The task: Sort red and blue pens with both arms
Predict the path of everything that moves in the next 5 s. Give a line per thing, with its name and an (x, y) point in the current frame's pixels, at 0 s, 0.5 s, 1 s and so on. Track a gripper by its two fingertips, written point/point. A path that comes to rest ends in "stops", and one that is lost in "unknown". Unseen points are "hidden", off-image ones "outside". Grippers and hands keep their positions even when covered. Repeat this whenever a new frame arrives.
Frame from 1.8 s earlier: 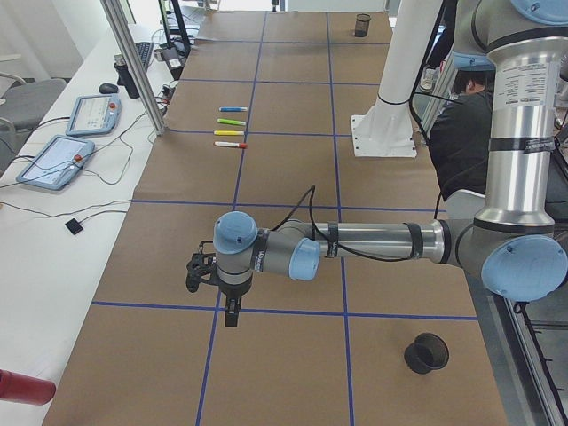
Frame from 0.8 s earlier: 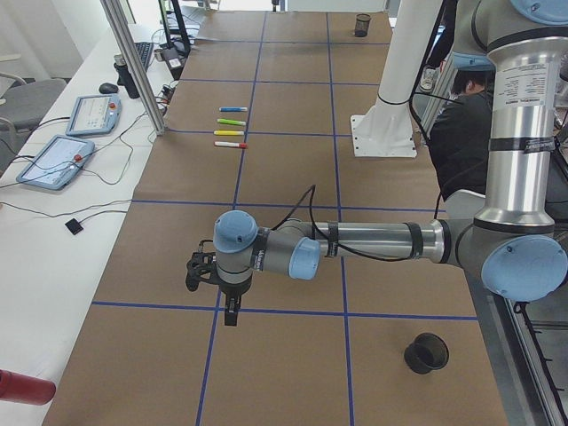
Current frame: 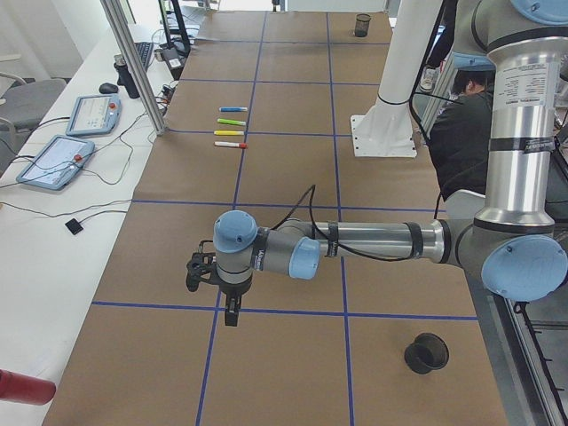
robot's left gripper: (232, 321)/(237, 289) (233, 321)/(237, 290) (230, 318)/(235, 286) (225, 311)/(231, 280) (204, 279)/(214, 251) (192, 220)/(205, 199) (196, 173)/(207, 155) (218, 147)/(224, 132) (227, 142)/(231, 128) (232, 147)/(236, 134) (234, 149)/(238, 137)
robot's right gripper: (275, 15)/(278, 9) (275, 15)/(278, 9) (275, 14)/(277, 9) (274, 14)/(276, 8) (269, 14)/(272, 9) (266, 18)/(268, 13) (261, 26)/(261, 20) (258, 29)/(258, 23) (255, 38)/(256, 31) (252, 46)/(253, 39) (249, 49)/(251, 42)

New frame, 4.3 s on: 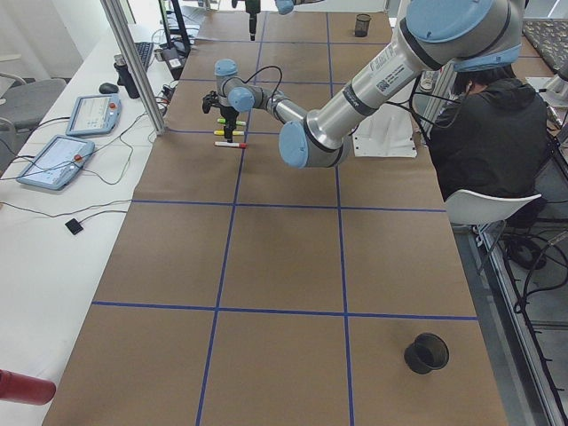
white pen with red cap: (231, 145) (231, 145) (231, 145) (231, 145) (231, 145) (225, 142) (219, 139) (208, 144) (206, 148) (204, 151) (203, 154)
robot's left gripper: (230, 144)/(234, 131) (233, 149)/(237, 136) (235, 150)/(239, 139) (236, 150)/(239, 142) (237, 151)/(239, 144) (237, 148)/(238, 146) (226, 143)/(227, 141) (215, 148)/(216, 146) (211, 156)/(211, 153) stops
robot's right gripper: (253, 42)/(255, 36) (250, 48)/(252, 41) (248, 49)/(250, 43) (248, 49)/(250, 43) (248, 49)/(250, 43) (248, 49)/(250, 43) (246, 51)/(248, 45) (241, 74)/(243, 66) (236, 93)/(238, 84) (239, 105)/(241, 95) (240, 110)/(241, 100)

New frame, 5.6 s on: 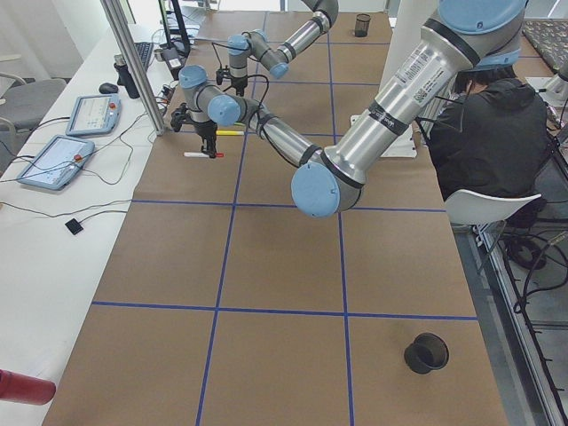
white pen with red cap: (203, 154) (203, 155) (203, 155) (201, 158) (198, 164) (197, 179) (203, 213) (229, 250) (284, 292) (339, 335) (407, 340)
blue pen: hidden hidden hidden hidden hidden (237, 64) (252, 39) (267, 21) (285, 15) (303, 8) (305, 10)
robot's left gripper: (213, 159)/(214, 155) (213, 158)/(214, 155) (213, 159)/(214, 156) (213, 160)/(214, 157) (211, 163)/(212, 160) (203, 179)/(205, 175) (213, 215)/(215, 212) (225, 260)/(228, 257) (277, 303)/(279, 298) (354, 338)/(353, 332) (434, 346)/(430, 339)
robot's right gripper: (239, 112)/(241, 104) (240, 113)/(241, 107) (239, 113)/(240, 109) (237, 111)/(237, 109) (235, 93)/(235, 91) (243, 65)/(242, 62) (258, 35)/(257, 33) (279, 20)/(277, 18) (300, 11)/(299, 9) (312, 8)/(311, 7) (313, 11)/(312, 10)

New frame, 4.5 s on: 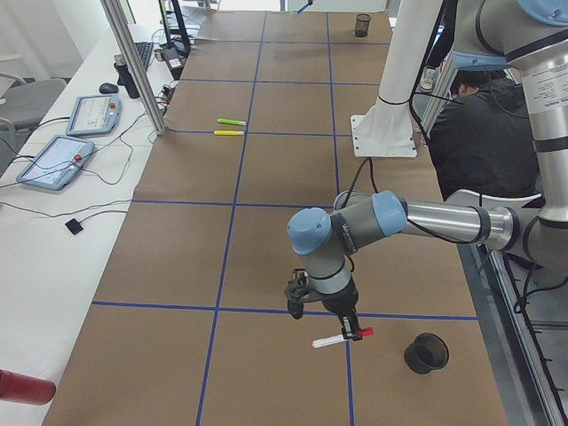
white pen with red cap: (343, 337) (411, 340) hidden hidden hidden hidden hidden (430, 350) stops
blue pen: (304, 8) (305, 11) (305, 12) (305, 12) (304, 12) (304, 12) (306, 11) (308, 11) (323, 7) (339, 3) (353, 1)
robot's left gripper: (359, 339)/(358, 333) (437, 345)/(433, 338) (460, 319)/(454, 313) (463, 317)/(457, 312) (463, 321)/(457, 317) (458, 322)/(452, 318) (455, 328)/(440, 318) (436, 330)/(406, 304) (393, 308)/(371, 276) (356, 292)/(342, 257) (335, 282)/(325, 246)
robot's right gripper: (312, 9)/(311, 7) (313, 12)/(312, 10) (314, 14)/(313, 12) (313, 14)/(312, 12) (313, 13)/(312, 12) (313, 13)/(312, 12) (313, 13)/(312, 12) (318, 12)/(317, 10) (331, 8)/(331, 6) (348, 1)/outside outside

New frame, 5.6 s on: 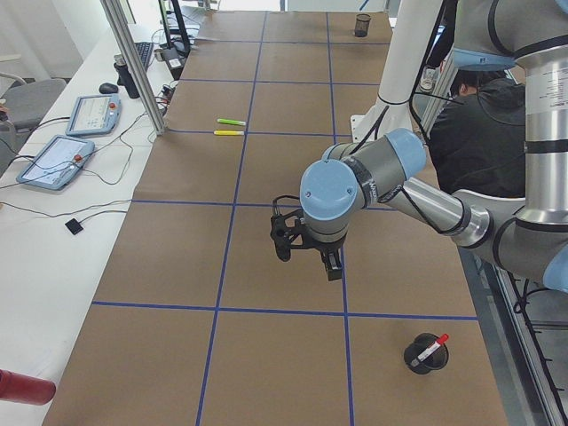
blue pen: (365, 4) (367, 5) (368, 7) (364, 17) (360, 26) stops
robot's left gripper: (330, 270)/(322, 234) (331, 266)/(323, 230) (331, 263)/(324, 227) (332, 263)/(325, 227) (326, 262)/(320, 226) (302, 275)/(298, 239) (264, 302)/(267, 265) (244, 299)/(254, 266) (239, 298)/(246, 266) (238, 304)/(245, 273) (238, 305)/(245, 273)
robot's right gripper: (372, 2)/(372, 1) (374, 4)/(375, 4) (374, 7)/(375, 6) (369, 8)/(374, 4) (352, 7)/(356, 0) (326, 5)/outside (298, 2)/outside (282, 7)/(283, 0) (274, 11)/(276, 5) stops

